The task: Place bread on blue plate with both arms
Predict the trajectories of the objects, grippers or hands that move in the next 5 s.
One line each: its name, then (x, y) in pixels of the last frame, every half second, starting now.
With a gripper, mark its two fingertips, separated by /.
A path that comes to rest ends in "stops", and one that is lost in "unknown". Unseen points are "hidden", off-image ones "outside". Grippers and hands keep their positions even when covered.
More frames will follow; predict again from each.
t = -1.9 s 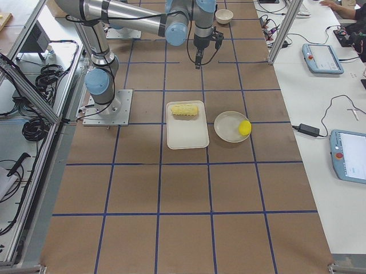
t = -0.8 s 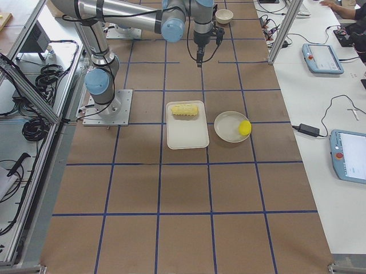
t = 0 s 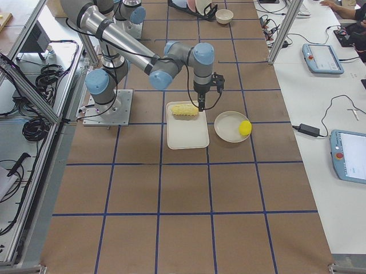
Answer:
yellow ridged bread: (185, 110) (185, 110) (185, 110) (185, 110) (185, 110) (186, 112) (190, 104) (194, 90) (197, 73) (197, 68) (197, 67)
blue plate: (180, 2) (180, 2) (180, 2) (180, 2) (180, 2) (179, 0) hidden hidden hidden (197, 29) (200, 44)
robot's left gripper: outside outside outside outside outside outside outside outside outside (193, 13)/(193, 13) (201, 37)/(201, 37)
robot's right gripper: (201, 97)/(201, 111) (198, 103)/(196, 115) (192, 101)/(189, 114) (186, 102)/(184, 114) (185, 104)/(182, 116) (187, 111)/(186, 115) (192, 107)/(192, 109) (196, 90)/(195, 91) (198, 72)/(198, 74) (198, 68)/(197, 69) (197, 67)/(197, 69)

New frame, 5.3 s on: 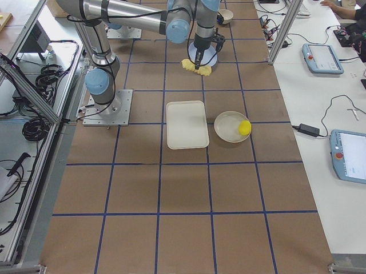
yellow ridged bread: (197, 67) (198, 62) (200, 58) (202, 55) (204, 59) (206, 63) stops
robot's left gripper: (203, 44)/(203, 44) (205, 37)/(207, 40) (198, 8)/(200, 12) outside outside outside outside outside outside stops
robot's right gripper: (197, 68)/(197, 69) (197, 68)/(197, 69) (202, 60)/(201, 61) (202, 54)/(201, 55) (207, 57)/(207, 60) (213, 55)/(212, 63) (212, 58)/(213, 66) (203, 70)/(203, 80) (204, 57)/(202, 68) (204, 47)/(202, 59) (203, 45)/(200, 58)

